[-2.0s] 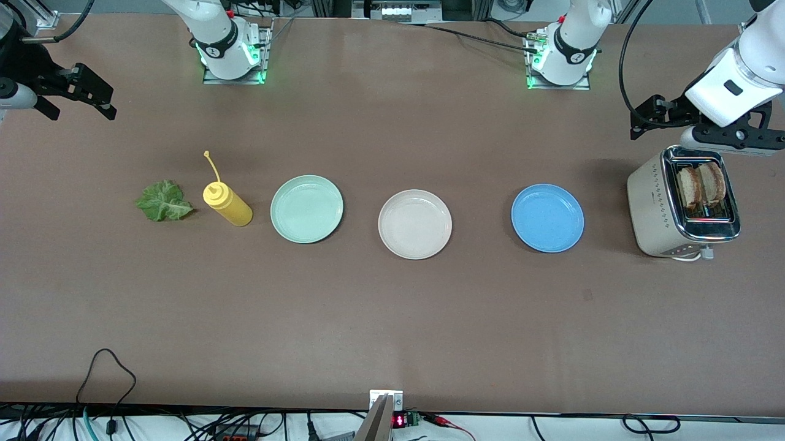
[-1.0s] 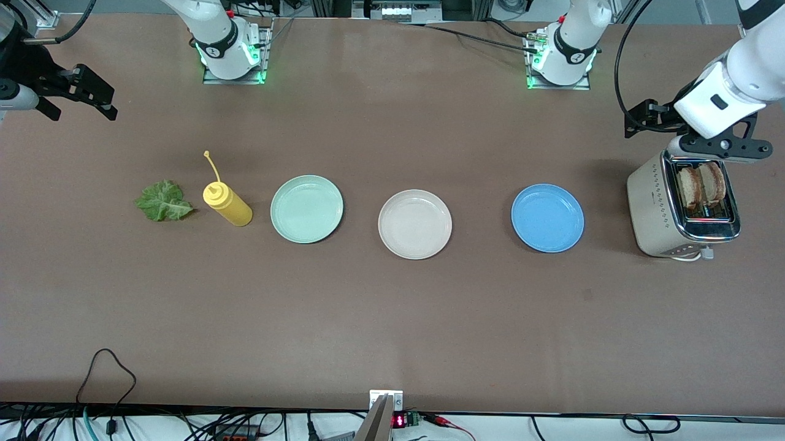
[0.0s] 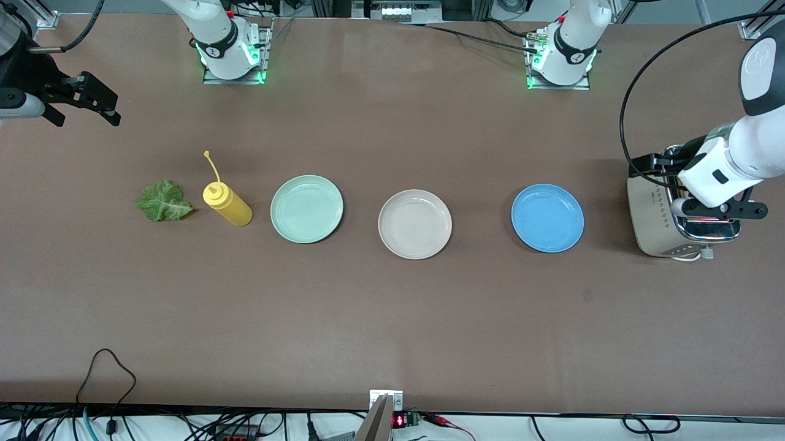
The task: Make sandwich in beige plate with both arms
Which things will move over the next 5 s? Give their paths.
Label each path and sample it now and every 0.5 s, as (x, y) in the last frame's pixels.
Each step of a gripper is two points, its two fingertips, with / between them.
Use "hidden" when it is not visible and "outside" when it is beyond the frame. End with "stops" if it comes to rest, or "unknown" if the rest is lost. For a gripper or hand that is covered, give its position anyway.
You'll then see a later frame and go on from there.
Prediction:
bread slice: hidden (689, 187) (689, 187) (689, 187) (690, 187) (693, 185) (704, 168) (611, 175) (509, 184) (432, 208) (412, 216)
robot's left gripper: (632, 173)/(678, 175) (657, 183)/(706, 182) (671, 190)/(716, 187) (674, 192)/(713, 191) (679, 191)/(693, 191) (694, 183)/(698, 183) (710, 162)/(716, 162) (620, 159)/(625, 160) (515, 178)/(518, 180) (444, 208)/(446, 209) (424, 216)/(425, 217)
robot's right gripper: (64, 123)/(116, 122) (73, 135)/(124, 135) (89, 145)/(137, 144) stops

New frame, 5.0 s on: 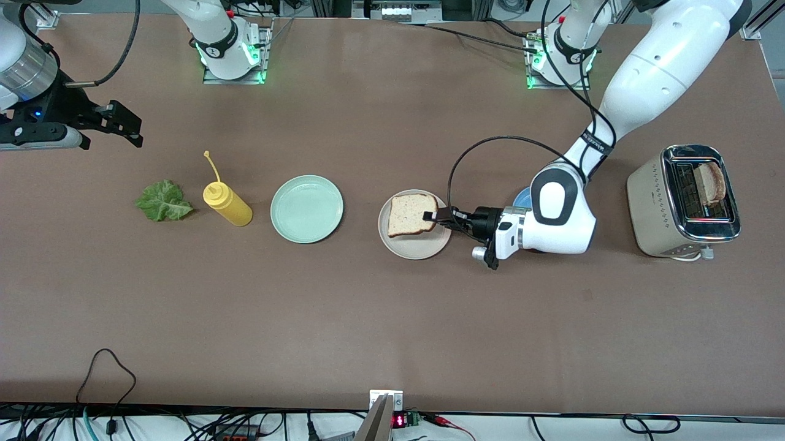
robot's left gripper: (424, 216)/(425, 217) (426, 222)/(428, 223) (426, 221)/(427, 222) (425, 220)/(427, 222) (436, 220)/(445, 230) (450, 220)/(462, 236) (473, 212)/(493, 232) (523, 209)/(552, 228) (569, 203)/(608, 219) (610, 186)/(657, 196) (634, 170)/(683, 175)
robot's right gripper: (89, 146)/(138, 144) (88, 145)/(137, 142) (88, 144)/(137, 141) (87, 144)/(137, 141) (87, 144)/(137, 141) (87, 144)/(136, 141) (79, 148)/(124, 137) (90, 160)/(119, 131) (120, 175)/(137, 136) (160, 199)/(170, 161) (190, 211)/(199, 177)

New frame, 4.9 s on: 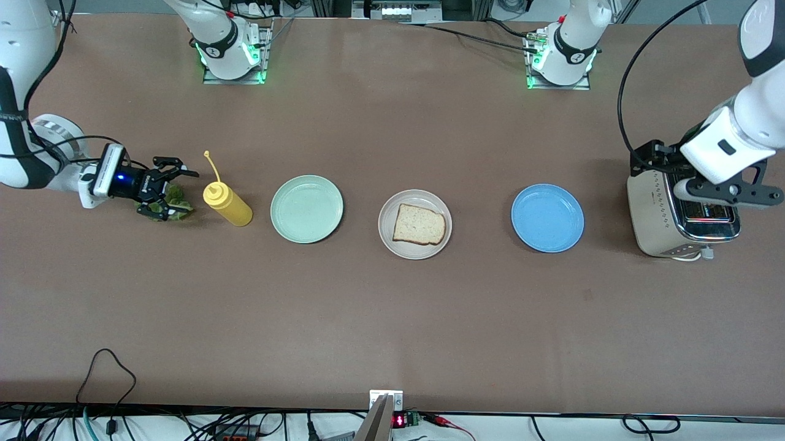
yellow mustard bottle: (227, 203) (227, 203) (227, 203) (227, 203) (228, 204) (227, 206) (223, 213) (234, 222) (256, 228) (279, 234) (305, 228)
robot's left gripper: (634, 172)/(683, 178) (643, 149)/(692, 153) stops
robot's right gripper: (189, 210)/(198, 176) (198, 217)/(207, 185) (210, 220)/(219, 188) (220, 221)/(228, 189) (227, 223)/(235, 191) (236, 218)/(241, 197) (235, 222)/(239, 206) (238, 238)/(243, 222) (260, 252)/(266, 236) (286, 258)/(293, 243) (329, 237)/(332, 222)

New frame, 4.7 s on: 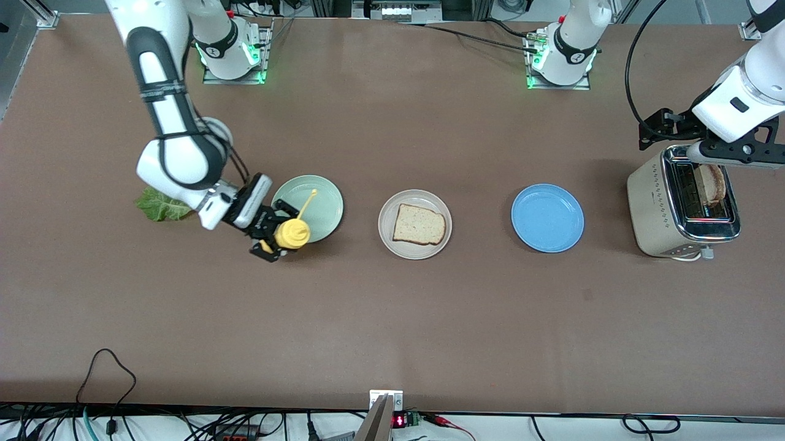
yellow mustard bottle: (286, 236) (314, 225) (338, 216) (346, 227) (361, 236) (370, 239) (368, 243) (369, 247) (367, 254) (334, 264) (291, 264)
robot's right gripper: (299, 254)/(306, 238) (336, 234)/(339, 219) (356, 229)/(357, 214) (363, 242)/(365, 228) (376, 251)/(375, 239) (389, 251)/(385, 242) (385, 256)/(377, 249) (389, 257)/(380, 251) (387, 268)/(383, 259) (357, 281)/(358, 267) (299, 285)/(304, 267)

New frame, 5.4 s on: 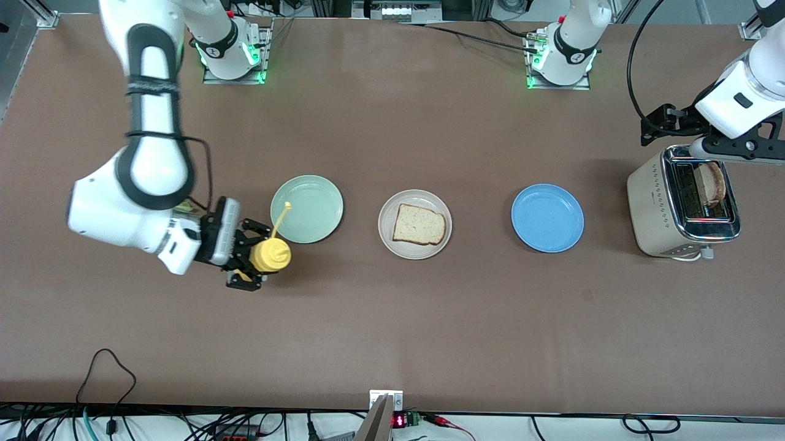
yellow mustard bottle: (265, 257) (226, 235) (211, 212) (226, 206) stops
robot's right gripper: (279, 274)/(282, 255) (245, 249)/(247, 231) (228, 220)/(230, 204) (238, 212)/(240, 196) (240, 211)/(242, 195) (240, 213)/(242, 194) (237, 219)/(241, 187) (226, 218)/(230, 186) (202, 210)/(206, 178) (155, 216)/(160, 180) (139, 218)/(144, 180)

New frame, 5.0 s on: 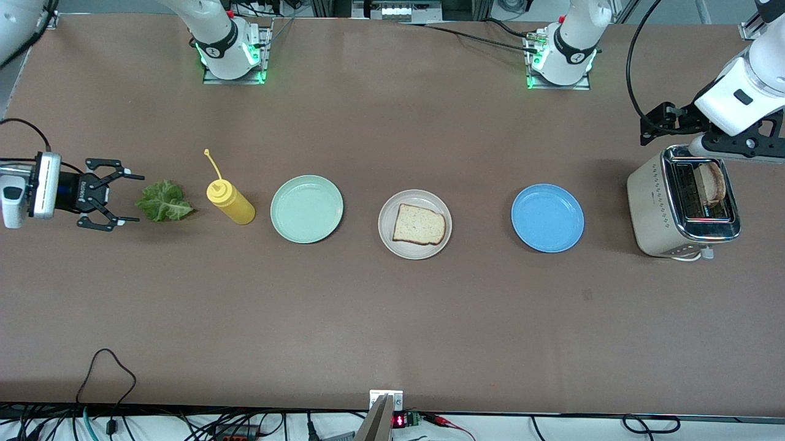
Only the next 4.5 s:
robot's right gripper: (139, 218)/(144, 179) (114, 207)/(124, 168) (90, 191)/(116, 157) (77, 180)/(116, 159) (95, 185)/(135, 172) (123, 196)/(152, 174) (142, 211)/(158, 182) (157, 221)/(171, 193) (168, 220)/(179, 198) (174, 211)/(176, 208)

